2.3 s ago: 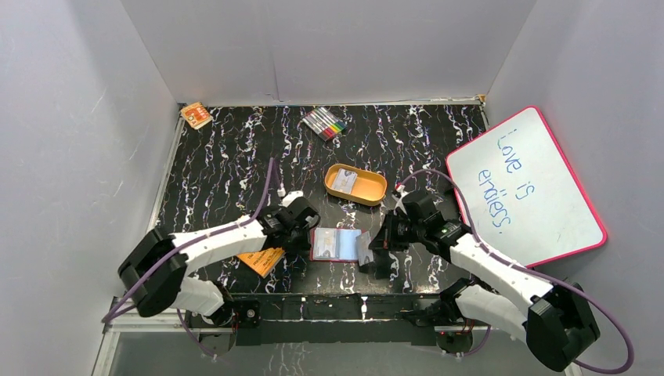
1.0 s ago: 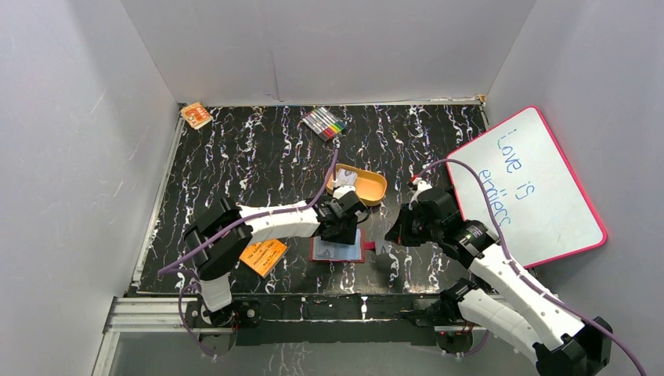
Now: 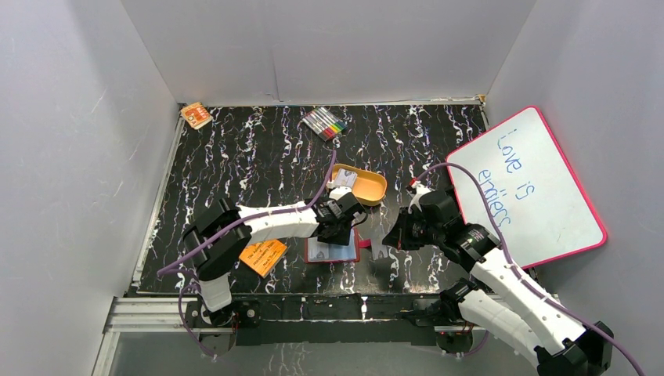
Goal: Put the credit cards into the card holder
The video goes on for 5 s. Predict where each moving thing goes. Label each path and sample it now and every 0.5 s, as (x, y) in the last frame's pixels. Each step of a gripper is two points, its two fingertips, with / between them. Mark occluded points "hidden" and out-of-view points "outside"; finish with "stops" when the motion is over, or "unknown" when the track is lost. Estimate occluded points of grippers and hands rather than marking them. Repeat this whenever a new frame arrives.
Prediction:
silver credit card: (379, 244) (372, 247) (364, 251) (357, 254) (356, 252) (356, 250) (355, 250) (353, 250) (348, 250) (340, 250) (335, 252)
robot's left gripper: (334, 239)/(343, 241) (335, 240)/(336, 240) (336, 240)/(336, 240) (336, 240)/(336, 240) (335, 240)/(335, 240) (335, 240)/(335, 240) (335, 240)/(335, 240) (334, 240)/(336, 240) (328, 238)/(343, 241) (318, 229)/(337, 230) (305, 239)/(324, 238)
robot's right gripper: (384, 241)/(384, 241) (375, 249)/(375, 249) (363, 251)/(363, 251) (361, 252)/(361, 252) (360, 243)/(360, 243) (360, 242)/(360, 242) (360, 244)/(360, 244) (355, 247)/(355, 247) (354, 246)/(354, 246) (351, 246)/(351, 246) (339, 247)/(339, 247)

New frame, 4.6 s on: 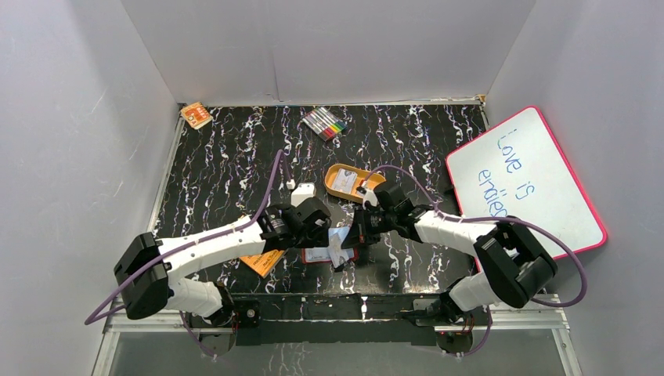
robot's left gripper: (305, 239)/(325, 239) (304, 240)/(319, 240) (305, 236)/(312, 236) (289, 253)/(292, 252) (291, 256)/(293, 256) (294, 255)/(297, 255) (298, 254)/(300, 254) (300, 254)/(302, 254) (302, 254)/(304, 253) stops

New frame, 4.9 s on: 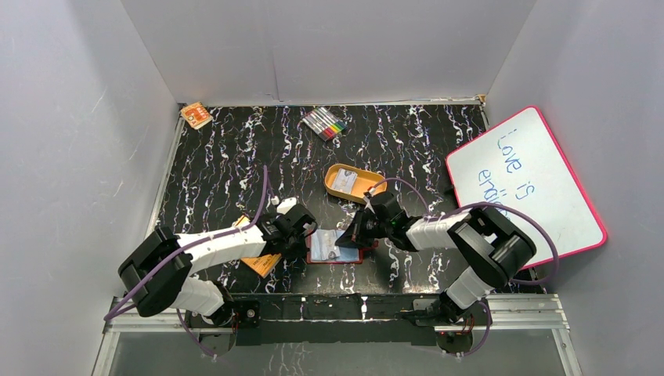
robot's right gripper: (337, 243)/(337, 243) (336, 242)/(336, 242) (335, 243)/(335, 243) (340, 240)/(340, 240) (343, 238)/(343, 238) (340, 238)/(340, 238) (337, 241)/(337, 241) (333, 241)/(337, 242) (327, 241)/(335, 243) (326, 241)/(335, 242) (324, 232)/(336, 232)

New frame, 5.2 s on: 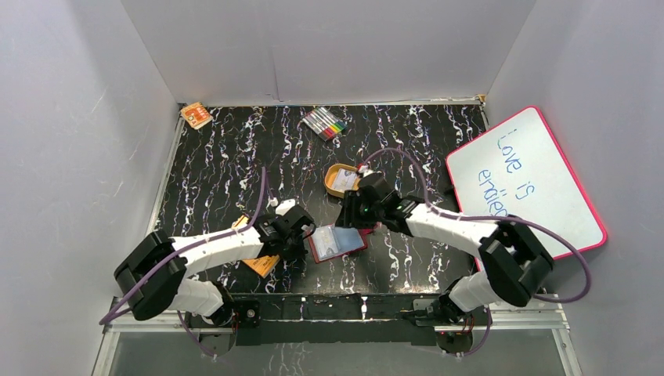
silver credit card: (344, 181) (344, 181) (344, 181) (344, 181) (344, 181) (347, 182) (351, 183) (355, 182) (365, 179) (371, 195) (379, 228)
robot's left gripper: (302, 254)/(304, 254) (294, 243)/(306, 240) (290, 249)/(302, 245) (290, 250)/(302, 246) (289, 251)/(301, 248) (289, 251)/(300, 248) (289, 251)/(300, 248) (288, 251)/(300, 248) (292, 231)/(305, 229) (309, 237)/(332, 238) (335, 236)/(356, 239)
robot's right gripper: (336, 223)/(349, 223) (356, 174)/(370, 178) (349, 180)/(362, 186) (348, 184)/(358, 188) (349, 185)/(356, 188) (354, 186)/(357, 187) (358, 187)/(359, 188) (362, 182)/(362, 182) (373, 180)/(373, 180) (378, 199)/(378, 199) (389, 240)/(389, 240)

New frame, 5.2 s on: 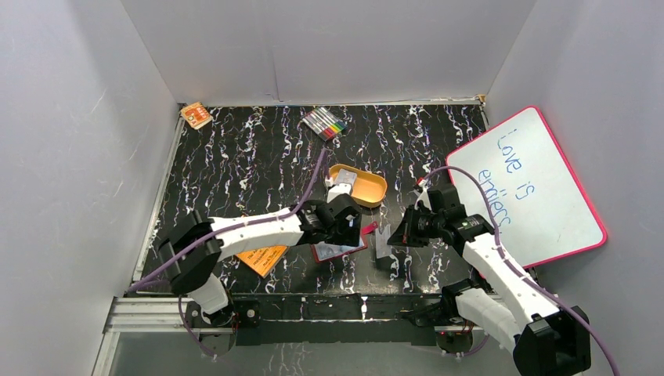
silver credit card: (383, 242) (380, 241) (382, 240) (377, 242) (369, 243) (362, 245) (357, 249) (348, 251) (335, 254) (328, 255) (332, 248)
robot's left gripper: (335, 236)/(356, 239) (340, 233)/(360, 237) (340, 235)/(347, 237) (340, 237)/(340, 237) (339, 238)/(339, 238) (339, 238)/(339, 238) (337, 239)/(337, 239) (328, 241)/(332, 242) (323, 232)/(334, 233) (311, 235)/(324, 236) (314, 233)/(318, 233)
robot's right gripper: (389, 241)/(389, 241) (386, 240)/(386, 240) (388, 240)/(388, 240) (382, 243)/(382, 243) (376, 246)/(376, 246) (370, 240)/(370, 240) (367, 243)/(367, 243) (358, 247)/(358, 247) (348, 247)/(348, 247) (336, 250)/(336, 250) (332, 250)/(332, 250)

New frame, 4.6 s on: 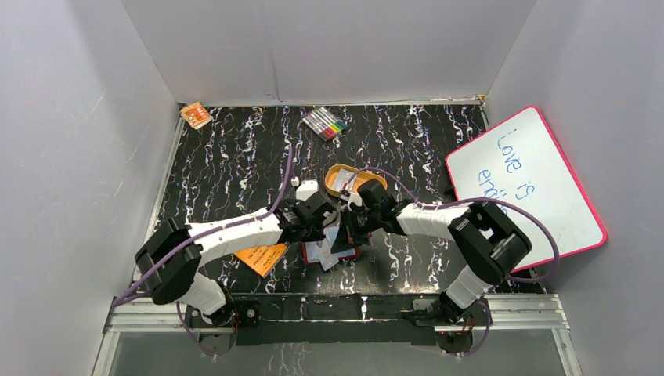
silver credit card: (327, 254) (333, 246) (338, 241) (338, 245) (338, 244) (336, 245) (334, 246) (332, 244) (335, 248) stops
robot's right gripper: (332, 250)/(332, 250) (336, 242)/(336, 242) (343, 241)/(343, 241) (344, 244)/(344, 244) (343, 243)/(343, 243) (342, 245)/(342, 245) (339, 244)/(339, 244) (339, 244)/(339, 244) stops

